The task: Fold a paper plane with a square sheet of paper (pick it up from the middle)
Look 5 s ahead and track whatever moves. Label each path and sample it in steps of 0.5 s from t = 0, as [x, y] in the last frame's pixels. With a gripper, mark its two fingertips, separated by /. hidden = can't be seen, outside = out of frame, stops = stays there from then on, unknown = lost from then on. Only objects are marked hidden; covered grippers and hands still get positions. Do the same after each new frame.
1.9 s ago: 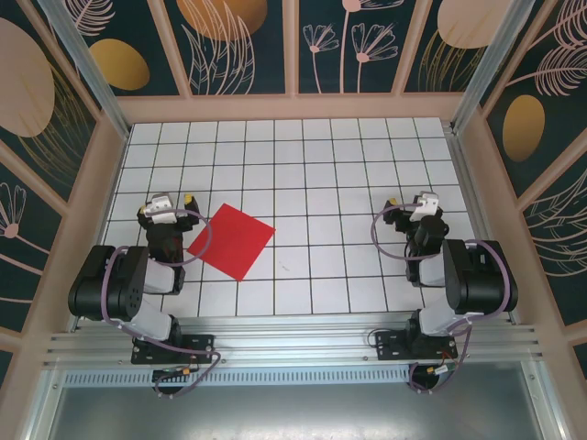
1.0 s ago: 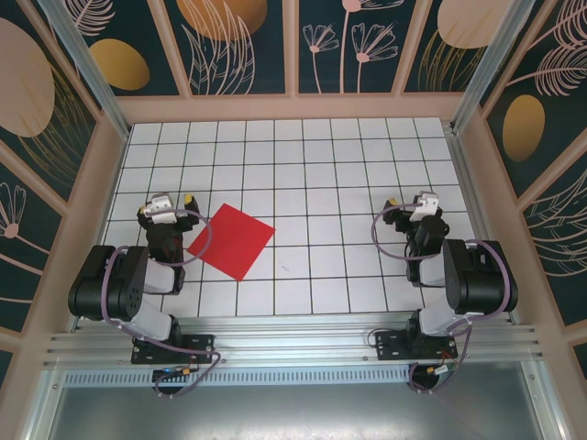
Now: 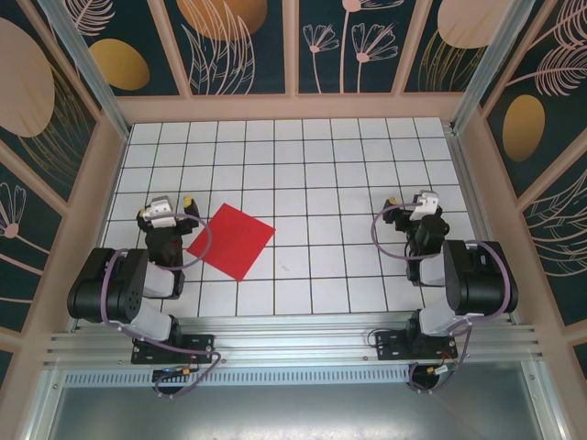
red square sheet of paper: [231, 241] [231, 241] [231, 241] [231, 241] [231, 241] [243, 241] [294, 243] [310, 244] [312, 244] [324, 247] [324, 247]
robot's left gripper: [152, 205]/[185, 198] [135, 193]/[168, 182] [142, 197]/[173, 183] [161, 218]/[189, 206] [164, 228]/[191, 214] [166, 230]/[192, 215] [179, 233]/[203, 220] [199, 240]/[218, 227] [207, 244]/[225, 231] [218, 246]/[236, 234] [239, 251]/[260, 242]
robot's right gripper: [393, 198]/[424, 201] [406, 170]/[436, 182] [327, 207]/[350, 211] [280, 219]/[300, 218] [231, 214]/[248, 212] [226, 226]/[242, 224] [292, 227]/[309, 229] [298, 231]/[318, 230] [298, 238]/[317, 237] [313, 240]/[331, 244] [329, 246]/[348, 251]

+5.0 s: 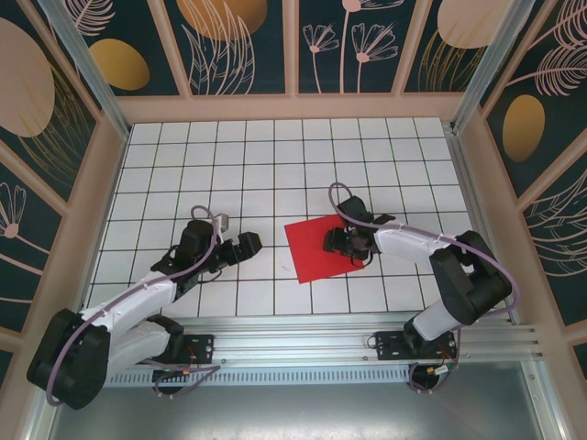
red square sheet of paper: [324, 247] [317, 250] [317, 250] [317, 250] [317, 250] [317, 250] [316, 249] [299, 231] [298, 236] [314, 247] [316, 247]
robot's left gripper: [239, 250]/[260, 241] [252, 245]/[275, 237] [233, 233]/[259, 225] [235, 234]/[258, 226] [238, 236]/[262, 229] [239, 237]/[263, 231] [239, 238]/[263, 231] [238, 234]/[261, 227] [241, 234]/[263, 228] [254, 230]/[275, 224] [265, 234]/[281, 225]
robot's right gripper: [329, 246]/[348, 250] [321, 253]/[342, 257] [311, 245]/[338, 246] [304, 245]/[333, 245] [306, 248]/[334, 248] [307, 248]/[330, 248] [310, 247]/[326, 247] [298, 227]/[309, 228] [300, 228]/[309, 232] [317, 242]/[328, 247] [319, 240]/[333, 246]

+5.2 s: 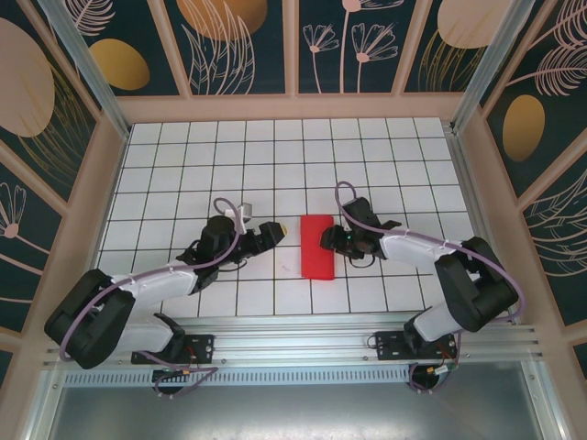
robot's left gripper: [270, 237]/[285, 230] [289, 243]/[301, 238] [290, 242]/[301, 237] [290, 243]/[301, 237] [291, 243]/[302, 237] [292, 242]/[303, 237] [293, 242]/[303, 237] [293, 242]/[304, 237] [298, 239]/[305, 236] [311, 240]/[311, 240] [312, 246]/[312, 246]

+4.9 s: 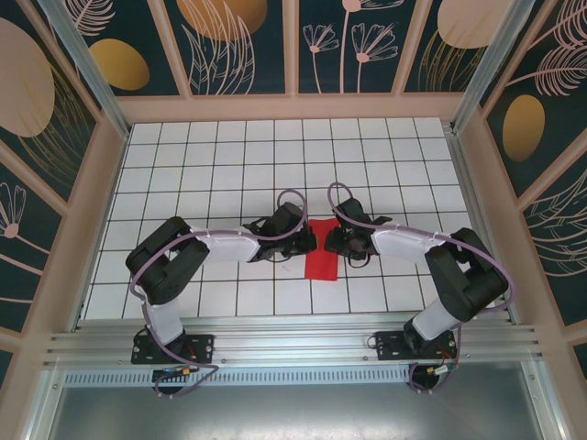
robot's right gripper: [331, 246]/[346, 250] [331, 246]/[346, 250] [330, 245]/[346, 250] [328, 231]/[333, 233] [333, 249]/[336, 251] [336, 253]/[340, 255] [333, 260]/[336, 262] [332, 261]/[335, 263] [332, 270]/[335, 272] [329, 270]/[332, 271] [332, 274]/[335, 276]

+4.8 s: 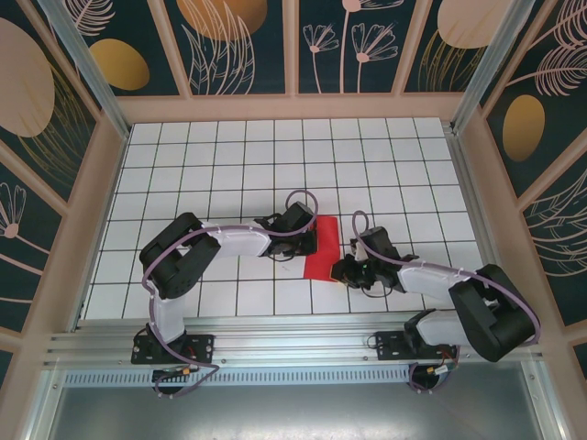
robot's right gripper: [331, 275]/[335, 277] [332, 277]/[335, 278] [340, 243]/[343, 245] [338, 252]/[341, 253] [334, 234]/[337, 235] [335, 240]/[339, 242] [335, 234]/[338, 236] [334, 248]/[337, 250] [333, 239]/[336, 241] [333, 223]/[336, 225] [334, 223]/[338, 226]

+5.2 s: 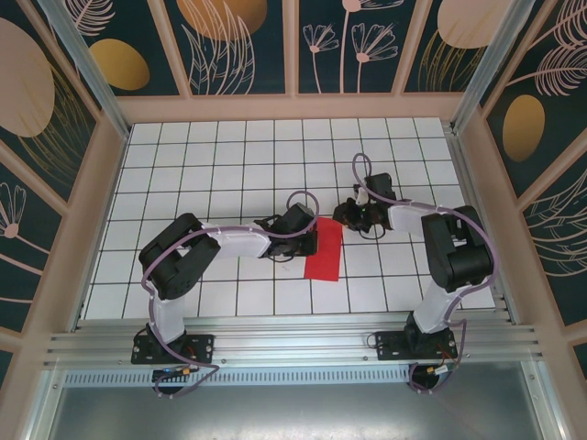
robot's right gripper: [333, 218]/[337, 220] [335, 220]/[339, 223] [336, 220]/[339, 223] [336, 212]/[339, 214] [336, 223]/[339, 225] [337, 219]/[341, 221] [338, 218]/[341, 221] [336, 232]/[339, 235] [331, 242]/[335, 244] [329, 242]/[333, 244] [328, 256]/[332, 258]

